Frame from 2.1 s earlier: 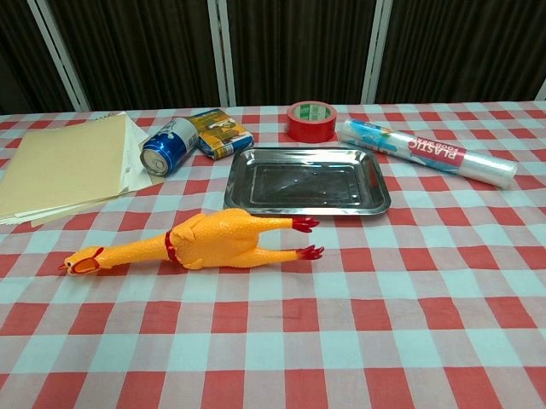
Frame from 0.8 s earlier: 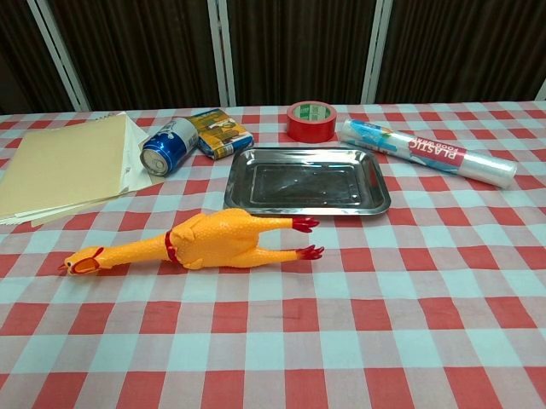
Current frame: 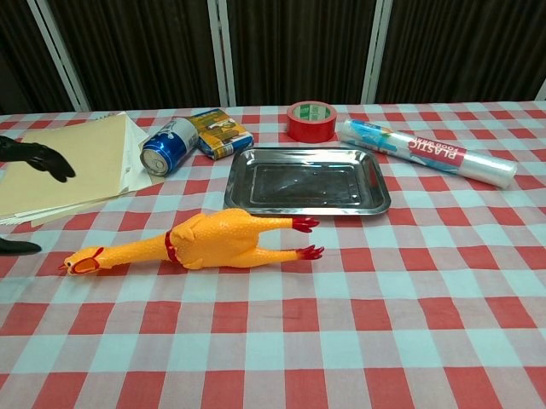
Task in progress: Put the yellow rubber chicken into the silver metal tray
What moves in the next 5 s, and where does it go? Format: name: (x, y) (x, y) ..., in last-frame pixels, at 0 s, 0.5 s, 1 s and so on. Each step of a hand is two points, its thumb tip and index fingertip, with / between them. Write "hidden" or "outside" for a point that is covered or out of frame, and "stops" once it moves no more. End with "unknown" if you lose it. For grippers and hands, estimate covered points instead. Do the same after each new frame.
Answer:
yellow rubber chicken: (200, 243) (200, 243) (200, 243) (200, 242) (200, 208) (210, 161) (265, 150) (328, 141) (375, 155) (413, 164) (427, 166)
left robot hand: (40, 249)/(73, 176) (127, 267)/(147, 211) (158, 269)/(169, 225) (169, 264)/(174, 230) (166, 224)/(167, 195) (169, 170)/(172, 140) (213, 147)/(224, 112) (274, 135)/(285, 100) (319, 144)/(327, 111) (356, 154)/(361, 120) (369, 158)/(372, 123)
right robot hand: outside outside outside outside outside outside outside (531, 205)/(461, 98) (472, 189)/(415, 101) (444, 197)/(399, 112) (433, 194)/(399, 121)

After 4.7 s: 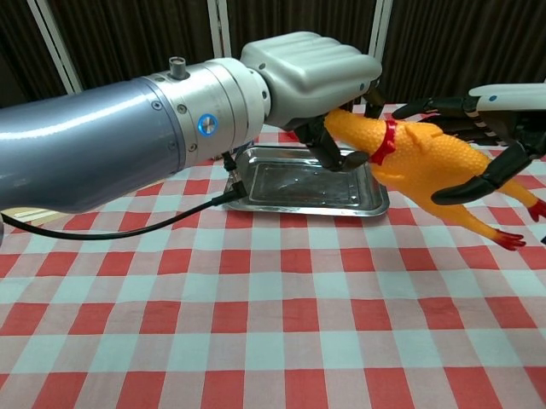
right robot hand: (433, 198)/(392, 115) (433, 191)/(403, 124) (428, 191)/(421, 127) (433, 193)/(419, 123) (438, 194)/(404, 120) (441, 192)/(425, 127) (438, 186)/(426, 126) (441, 183)/(430, 125) (448, 186)/(425, 120) (450, 186)/(428, 120) (446, 177)/(433, 120)

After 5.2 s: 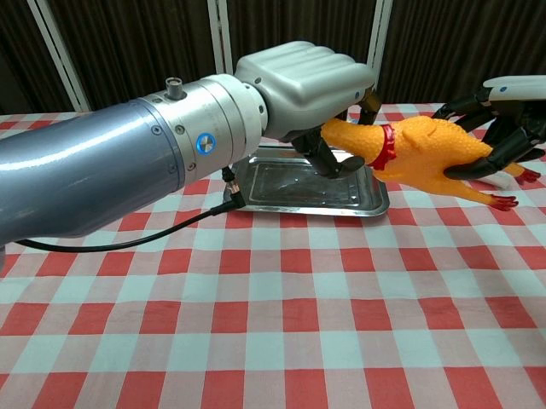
yellow rubber chicken: (419, 154) (420, 147) (413, 147) (380, 137) (305, 113) (273, 141) (290, 158) (294, 160) (290, 174) stops
silver metal tray: (306, 181) (306, 181) (306, 181) (306, 181) (306, 181) (306, 181) (309, 181) (316, 180) (321, 179) stops
left robot hand: (363, 161)/(364, 127) (362, 153)/(363, 118) (357, 146)/(359, 112) (330, 135)/(335, 101) (267, 122)/(262, 89) (240, 151)/(234, 127) (260, 168)/(254, 145) (270, 174)/(266, 134) (266, 178)/(265, 109) (253, 151)/(247, 81) outside
right robot hand: (444, 173)/(432, 118) (450, 168)/(438, 114) (466, 192)/(428, 111) (489, 189)/(445, 101) outside outside outside outside outside outside outside

